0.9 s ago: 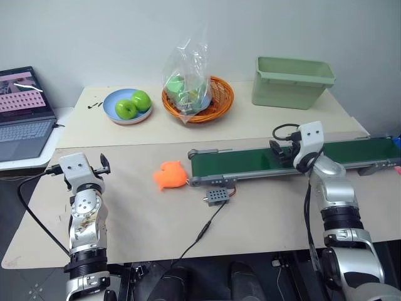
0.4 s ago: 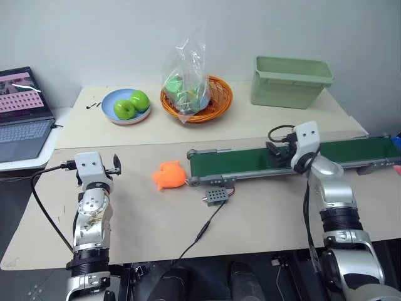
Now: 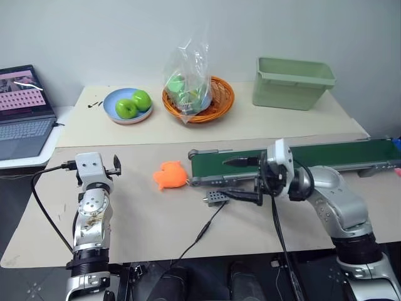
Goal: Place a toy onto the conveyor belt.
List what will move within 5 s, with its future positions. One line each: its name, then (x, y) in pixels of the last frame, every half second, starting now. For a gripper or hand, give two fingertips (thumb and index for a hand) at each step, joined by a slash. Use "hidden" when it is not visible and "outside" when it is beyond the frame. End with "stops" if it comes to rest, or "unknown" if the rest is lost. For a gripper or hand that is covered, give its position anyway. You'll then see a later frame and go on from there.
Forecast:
orange plush toy: (170, 175) (170, 175) (176, 174) (177, 174) (175, 173) (188, 169) (206, 164) (213, 159) (214, 159) (234, 157) (264, 153)
left gripper: (115, 155)/(81, 157) (143, 171)/(138, 180) (172, 170)/(165, 180) (176, 165)/(171, 180) (171, 169)/(172, 177) (186, 168)/(186, 174) (207, 166)/(203, 171) (215, 154)/(209, 164) (209, 153)/(206, 167) (187, 161)/(185, 174) (146, 141)/(124, 136)
right gripper: (217, 191)/(222, 162) (219, 199)/(224, 172) (223, 199)/(230, 173) (224, 197)/(231, 172) (224, 196)/(232, 171) (225, 195)/(233, 171) (225, 194)/(234, 170) (226, 193)/(235, 169) (225, 191)/(234, 168) (224, 191)/(233, 167) (227, 189)/(237, 165)
human hand: outside outside outside outside outside outside outside (396, 141)/(374, 138) (399, 146)/(391, 140) outside outside

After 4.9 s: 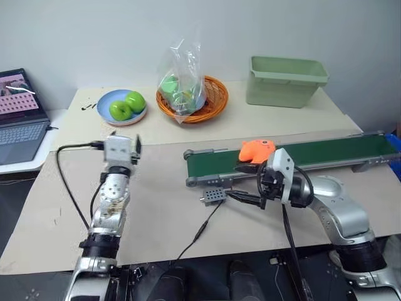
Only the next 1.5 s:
orange plush toy: (258, 154) (290, 150) (321, 148) (351, 144)
left gripper: (138, 134)/(115, 132) (176, 166)/(159, 155) (184, 184)/(172, 167) (187, 178)/(174, 162)
right gripper: (224, 192)/(234, 168) (237, 175)/(250, 154) stops

